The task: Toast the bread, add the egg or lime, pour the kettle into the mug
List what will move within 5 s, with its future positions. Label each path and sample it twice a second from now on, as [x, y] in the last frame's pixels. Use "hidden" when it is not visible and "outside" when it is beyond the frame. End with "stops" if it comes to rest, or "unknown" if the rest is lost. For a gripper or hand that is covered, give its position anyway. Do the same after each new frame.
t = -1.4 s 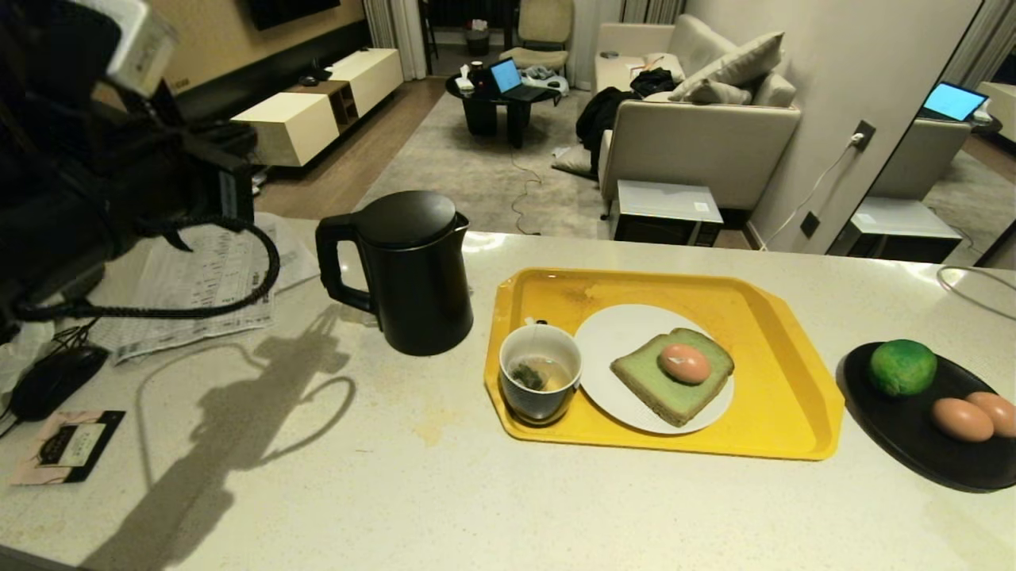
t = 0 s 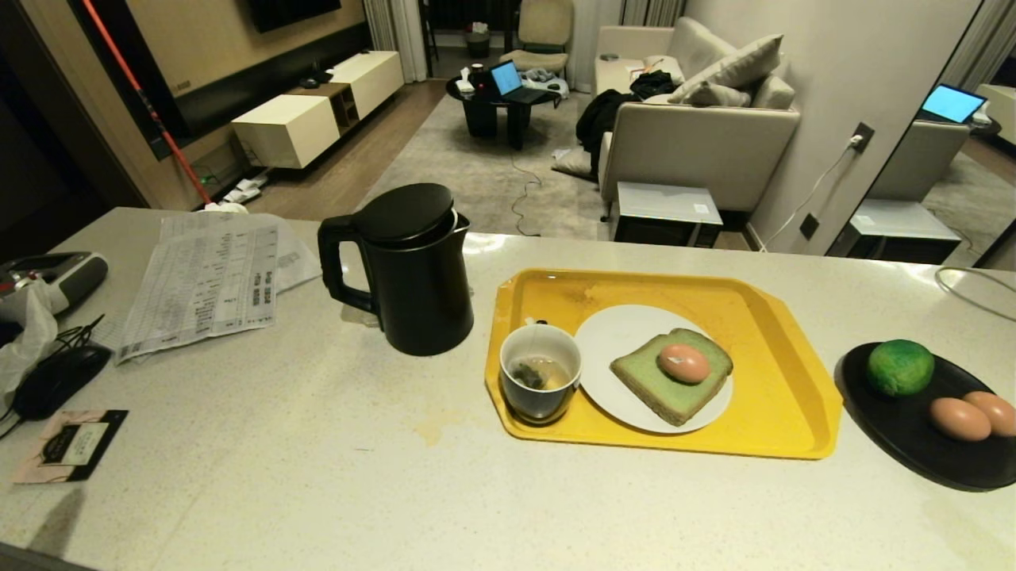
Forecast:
black kettle lid: [405, 209] [405, 209] [405, 209] [405, 209] [405, 209] [405, 209] [405, 209] [404, 209] [398, 211] [420, 208] [432, 207]

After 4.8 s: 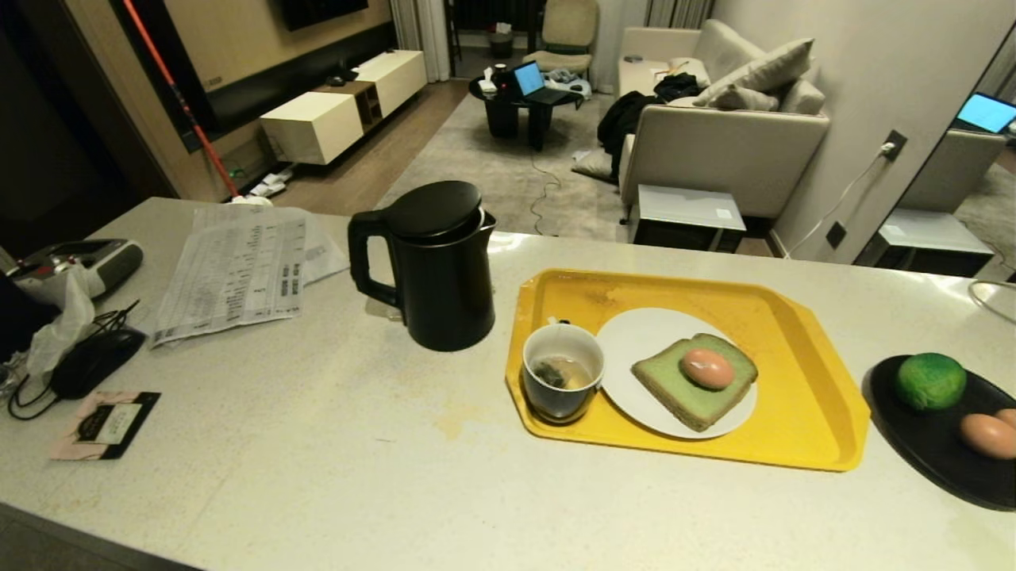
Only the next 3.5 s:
black kettle lid: [433, 206] [431, 207] [426, 208] [409, 209] [397, 209] stops

